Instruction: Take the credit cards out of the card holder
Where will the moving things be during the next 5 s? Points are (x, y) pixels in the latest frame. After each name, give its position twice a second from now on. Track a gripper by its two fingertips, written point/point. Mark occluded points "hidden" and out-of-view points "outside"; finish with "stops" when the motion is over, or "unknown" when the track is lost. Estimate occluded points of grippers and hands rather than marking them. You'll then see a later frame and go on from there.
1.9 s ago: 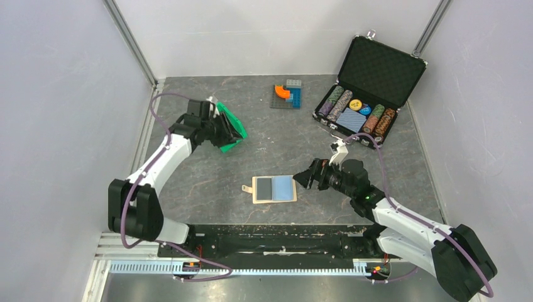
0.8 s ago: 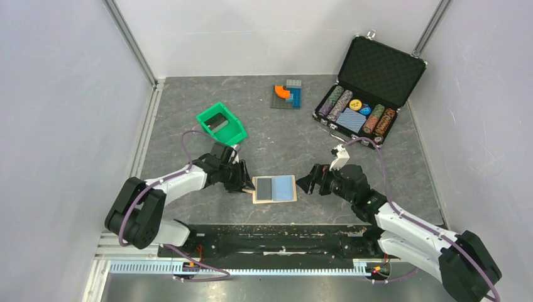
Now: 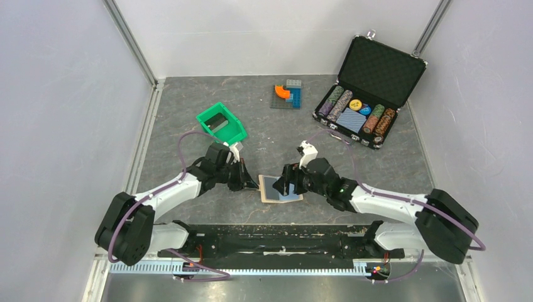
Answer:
black credit card: (272, 189) (272, 190) (272, 190) (272, 190) (272, 190) (272, 189) (276, 189) (282, 189) stops
robot's left gripper: (258, 187)/(258, 187) (259, 189)/(259, 189) (259, 190)/(259, 190) (259, 189)/(259, 189) (259, 191)/(259, 191) (258, 193)/(258, 193) (257, 193)/(257, 193) (255, 195)/(255, 195) (251, 182)/(256, 181) (266, 182)/(270, 182) (269, 188)/(272, 188)
robot's right gripper: (274, 185)/(290, 180) (267, 192)/(277, 188) (268, 194)/(278, 189) (266, 195)/(279, 189) (269, 195)/(279, 190) (271, 190)/(281, 186) (275, 187)/(286, 183) (281, 181)/(293, 177) (291, 178)/(300, 175) (288, 182)/(295, 180) (289, 189)/(292, 188)

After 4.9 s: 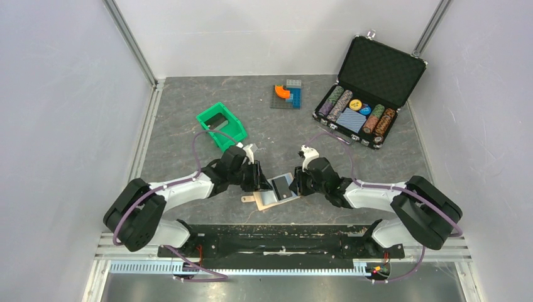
tan card holder: (276, 191) (269, 195) stops
black credit card: (282, 188) (277, 194) (275, 196) (275, 196) (276, 196) (270, 195) (267, 195) (269, 196) (277, 205) (282, 211) (282, 210)
robot's left gripper: (269, 188)/(272, 188) (266, 191)/(269, 190) (265, 194)/(269, 194) (268, 194)/(269, 194) (270, 193)/(270, 193) (264, 193)/(264, 193) (260, 189)/(260, 189) (263, 191)/(263, 191) (267, 195)/(267, 195) (263, 193)/(266, 193) (266, 205)/(269, 205)
robot's right gripper: (290, 187)/(294, 186) (286, 196)/(287, 196) (286, 198)/(287, 198) (286, 198)/(287, 198) (287, 198)/(289, 198) (292, 196)/(295, 196) (292, 184)/(296, 181) (282, 188)/(288, 178) (276, 196)/(279, 184) (280, 191)/(287, 181) (291, 203)/(298, 198)

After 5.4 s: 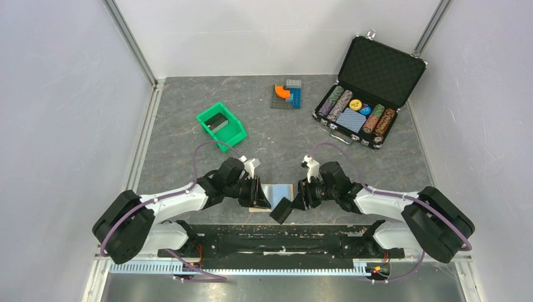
tan card holder: (271, 198) (271, 198) (272, 190) (273, 185) stops
black credit card: (281, 210) (281, 211) (279, 194) (279, 179) (279, 180) (275, 188) (276, 189) (275, 188) (266, 173) (258, 158) (236, 138)
robot's left gripper: (268, 206)/(270, 206) (270, 209)/(271, 208) (269, 198)/(273, 198) (252, 168)/(261, 166) (248, 166)/(257, 164) (261, 175)/(266, 174) (263, 179)/(268, 177) (266, 180)/(268, 180) (269, 180)/(269, 180) (260, 165)/(260, 165) (223, 127)/(223, 127)
robot's right gripper: (291, 206)/(296, 202) (292, 207)/(294, 205) (293, 198)/(293, 198) (289, 167)/(289, 167) (289, 189)/(289, 189) (286, 197)/(286, 197) (286, 196)/(286, 196) (286, 197)/(286, 197) (285, 199)/(285, 198) (285, 202)/(286, 194) (282, 193)/(296, 172)

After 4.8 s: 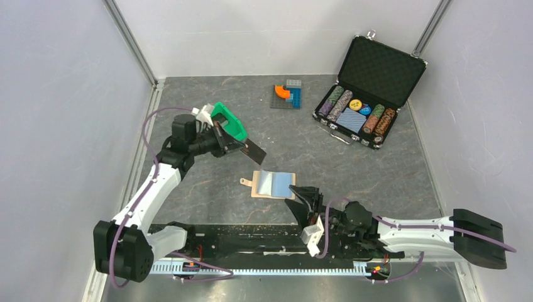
black credit card: (254, 151) (218, 124) stops
robot's left gripper: (245, 145)/(245, 145) (207, 119)/(207, 119) (202, 117)/(202, 117) (201, 115)/(201, 115) (202, 110)/(202, 110) (204, 114)/(204, 114) (204, 118)/(204, 118) (207, 116)/(207, 116) (208, 117)/(209, 115) (206, 118)/(210, 113) (205, 108)/(214, 99)
robot's right gripper: (284, 200)/(288, 188) (281, 183)/(302, 165) (290, 180)/(314, 168) (291, 178)/(314, 166) (290, 179)/(314, 167) (289, 179)/(313, 166) (288, 178)/(311, 165) (287, 177)/(311, 163) (287, 178)/(310, 164) (286, 179)/(309, 164) (281, 176)/(304, 162)

